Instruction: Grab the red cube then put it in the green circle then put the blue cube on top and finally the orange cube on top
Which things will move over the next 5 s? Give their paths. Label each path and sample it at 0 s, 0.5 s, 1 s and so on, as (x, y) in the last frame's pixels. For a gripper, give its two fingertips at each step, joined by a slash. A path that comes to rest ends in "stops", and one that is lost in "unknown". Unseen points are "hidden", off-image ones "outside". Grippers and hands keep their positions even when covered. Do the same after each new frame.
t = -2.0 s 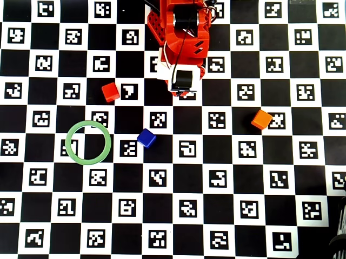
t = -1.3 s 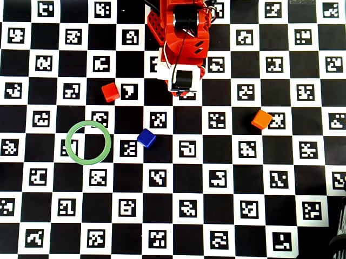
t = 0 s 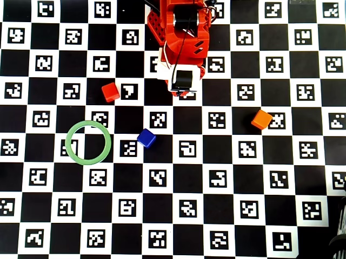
red robot gripper: (180, 96)/(178, 94) (180, 96)/(178, 94) (180, 96)/(178, 95) (182, 97)/(179, 97) (183, 99)/(180, 99) (159, 104)/(159, 87) (134, 108)/(139, 74) (109, 99)/(111, 65) (113, 101)/(111, 70) (116, 110)/(111, 81) (113, 113)/(109, 85)

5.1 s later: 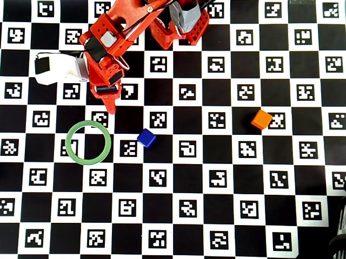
red robot gripper: (112, 114)/(109, 86) (113, 116)/(109, 87) (121, 117)/(110, 88) (121, 114)/(109, 87) (113, 99)/(108, 86) (110, 99)/(105, 86) (96, 104)/(93, 89) (86, 124)/(86, 108) (89, 134)/(89, 118) (92, 142)/(91, 127) (93, 145)/(91, 130)

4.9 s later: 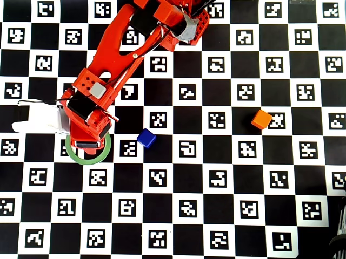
red robot gripper: (93, 145)/(92, 130) (91, 145)/(90, 131) (89, 146)/(88, 133) (87, 146)/(86, 133) (86, 147)/(86, 133) (86, 147)/(86, 133) (87, 159)/(86, 133) (84, 166)/(85, 132) (89, 161)/(91, 124) (99, 150)/(104, 111) (121, 149)/(126, 108)

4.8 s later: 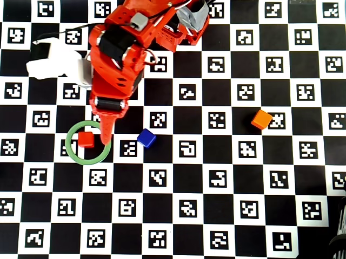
red robot gripper: (106, 144)/(112, 104) (143, 155)/(147, 115) (153, 152)/(155, 119) (147, 157)/(150, 128) (143, 160)/(148, 130) (141, 161)/(147, 132) (138, 162)/(146, 133) (139, 163)/(148, 133) (134, 161)/(148, 133) (130, 159)/(149, 133) (127, 159)/(149, 133)

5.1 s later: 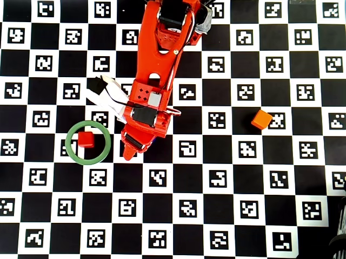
red robot gripper: (127, 159)/(149, 133) (127, 159)/(150, 133) (128, 159)/(150, 133) (132, 155)/(150, 133) (137, 148)/(148, 133) (130, 142)/(137, 130) (115, 136)/(120, 121) (103, 135)/(106, 119) (94, 139)/(94, 124) (84, 144)/(83, 128) (83, 145)/(82, 130)

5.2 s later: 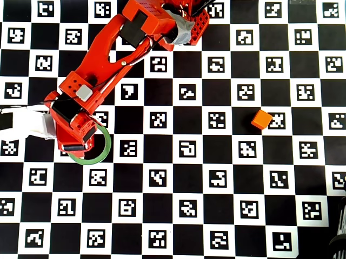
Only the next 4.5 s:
red robot gripper: (83, 146)/(81, 131) (84, 144)/(82, 130) (85, 144)/(83, 129) (85, 144)/(83, 129) (82, 157)/(82, 129) (94, 159)/(97, 126) (109, 157)/(116, 121) (125, 156)/(135, 116) (192, 151)/(196, 111) (240, 147)/(240, 107)

